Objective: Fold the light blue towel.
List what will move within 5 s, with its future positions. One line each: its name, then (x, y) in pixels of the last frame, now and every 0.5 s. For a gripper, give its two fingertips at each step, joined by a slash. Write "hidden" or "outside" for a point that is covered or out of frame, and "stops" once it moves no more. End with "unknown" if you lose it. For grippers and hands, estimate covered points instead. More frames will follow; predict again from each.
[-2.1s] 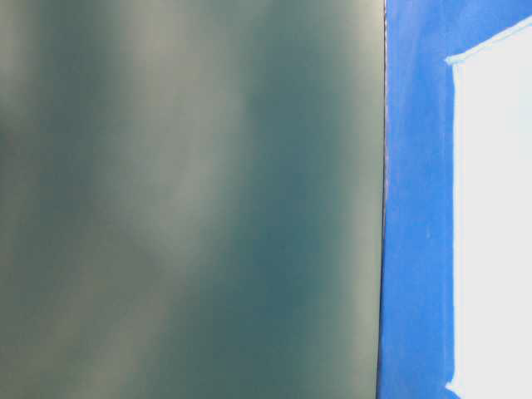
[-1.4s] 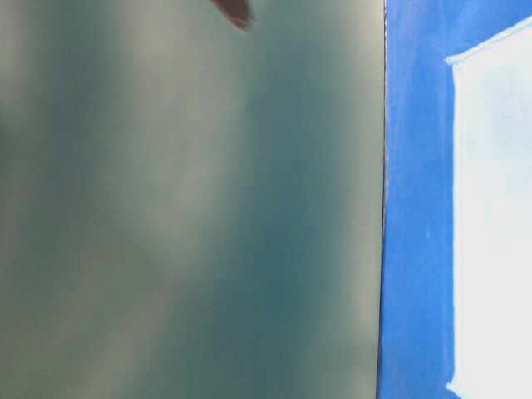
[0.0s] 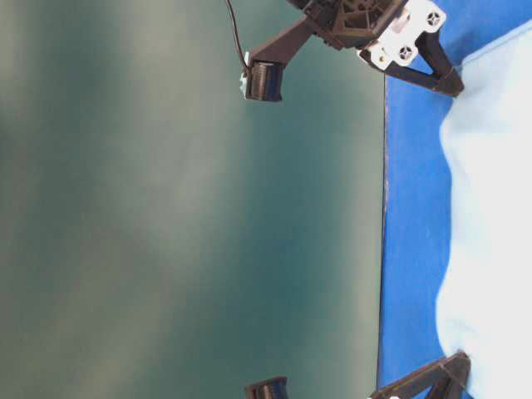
light blue towel: (500, 218) (495, 219) (473, 221) (496, 215) (521, 208) (524, 158) (525, 125) (525, 125) (526, 128) (527, 133) (529, 196)
right gripper: (457, 96)/(462, 89) (447, 98)/(452, 91) (405, 93)/(410, 87) (466, 62)/(469, 56) (529, 31)/(529, 24) outside outside (484, 15)/(490, 5) (499, 28)/(505, 18) (526, 52)/(530, 41) (530, 57)/(530, 50)
left gripper: (461, 352)/(469, 358) (458, 378)/(465, 384) (404, 373)/(411, 379) outside outside outside outside outside outside outside outside

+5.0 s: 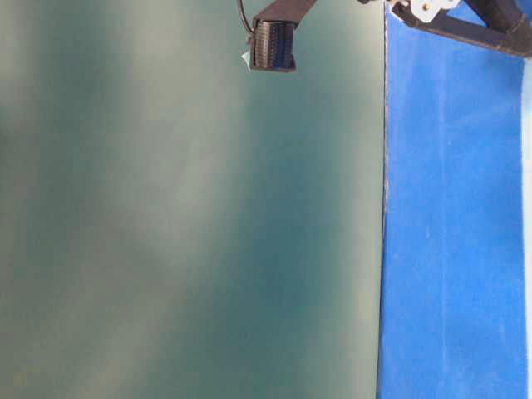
light blue towel: (529, 199) (530, 208) (464, 208) (418, 217) (404, 240) (405, 151) (407, 62) (434, 18) (481, 81) (480, 136) (486, 143)
right gripper: (530, 57)/(530, 51) (530, 57)/(530, 50) (394, 48)/(398, 40) (302, 64)/(307, 55) (279, 116)/(284, 109) outside outside outside (362, 150)/(366, 143) (362, 193)/(367, 186) (362, 196)/(367, 189)
left gripper: outside outside outside outside (321, 327)/(332, 336) outside outside outside (521, 89)/(529, 94) (529, 220)/(530, 227) (519, 246)/(530, 270)

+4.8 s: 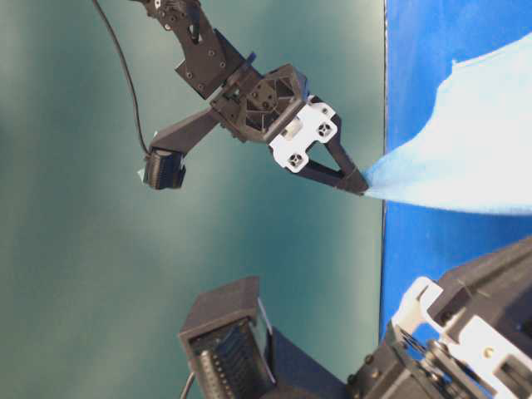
light blue towel: (480, 140) (492, 148) (492, 148) (492, 148) (492, 148) (492, 148) (491, 149) (489, 149) (477, 170) (465, 183) (454, 190)
right gripper: (363, 195)/(367, 188) (362, 198)/(367, 191) (335, 128)/(340, 121) (336, 36)/(354, 15) (332, 38)/(349, 15) (339, 84)/(346, 77) (393, 90)/(399, 83) (446, 95)/(451, 88) (424, 106)/(429, 100) (393, 119)/(398, 113) (373, 123)/(378, 116)
left gripper: (530, 238)/(530, 246) (506, 256)/(530, 299) (316, 306)/(330, 342) (262, 382)/(276, 389) (271, 374)/(283, 381) (329, 249)/(341, 257) (386, 226)/(395, 233) (442, 204)/(449, 210) (412, 216)/(418, 221) (392, 229)/(398, 235) (388, 250)/(396, 257)

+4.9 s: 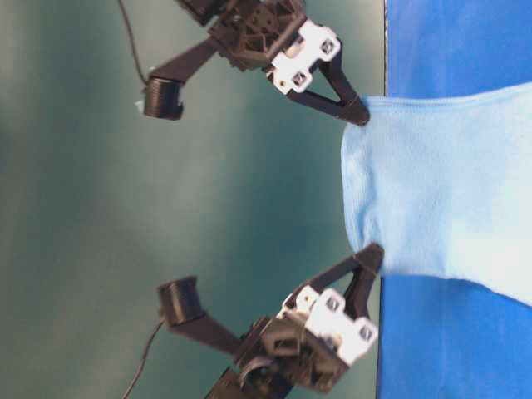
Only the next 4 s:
light blue towel: (451, 190) (469, 191) (501, 183) (503, 185) (507, 188) stops
right gripper: (363, 125)/(368, 118) (410, 117)/(416, 110) (465, 107)/(472, 99) (482, 104)/(491, 94) (439, 94)/(456, 81) (290, 51)/(302, 31) outside outside outside
left gripper: (375, 244)/(382, 250) (440, 275)/(449, 283) (518, 280)/(527, 288) (499, 284)/(530, 305) (439, 300)/(485, 331) outside outside outside outside

